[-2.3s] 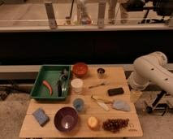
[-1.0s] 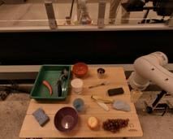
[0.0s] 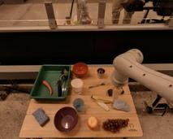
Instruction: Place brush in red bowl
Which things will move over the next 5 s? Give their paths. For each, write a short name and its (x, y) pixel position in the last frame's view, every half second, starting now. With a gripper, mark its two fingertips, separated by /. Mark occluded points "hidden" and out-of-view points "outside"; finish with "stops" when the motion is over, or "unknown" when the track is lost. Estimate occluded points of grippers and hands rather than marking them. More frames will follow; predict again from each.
robot's right gripper: (116, 96)/(112, 78) (110, 95)/(106, 77) (105, 94)/(101, 76) (101, 93)/(97, 75) (95, 91)/(90, 74) (90, 90)/(85, 73) (88, 89)/(82, 73) (83, 89)/(77, 73) (79, 90)/(72, 74) (77, 89)/(70, 73) (74, 88)/(68, 73)

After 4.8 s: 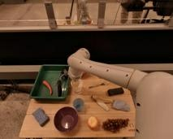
robot's right gripper: (75, 88)/(69, 73) (72, 88)/(66, 73) (69, 88)/(63, 73) (68, 89)/(62, 74) (67, 89)/(62, 75) (67, 86)/(59, 72) (67, 82)/(57, 70) (65, 79)/(54, 68) (64, 78)/(53, 68) (64, 80)/(53, 70) (64, 80)/(53, 70)

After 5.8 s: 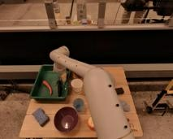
black brush: (59, 87) (59, 87) (59, 87) (59, 87) (59, 87) (59, 87) (59, 87) (59, 85) (59, 84) (59, 82) (59, 81)
robot's right gripper: (64, 80)/(54, 70) (65, 80)/(54, 70) (65, 80)/(55, 70) (65, 80)/(54, 71) (66, 81)/(54, 73) (66, 82)/(52, 76) (64, 82)/(54, 78) (60, 82)/(58, 81) (59, 81)/(58, 81) (60, 79)/(59, 79) (61, 79)/(58, 78)

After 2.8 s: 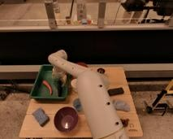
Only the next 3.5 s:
black brush: (59, 87) (59, 86) (59, 84) (59, 83) (59, 81) (59, 80) (59, 78) (59, 78)
robot's right gripper: (66, 82)/(53, 77) (62, 82)/(56, 80) (59, 82)/(58, 81) (59, 79)/(58, 79) (61, 79)/(58, 78) (63, 80)/(57, 77) (65, 80)/(56, 76) (61, 73)/(59, 72)

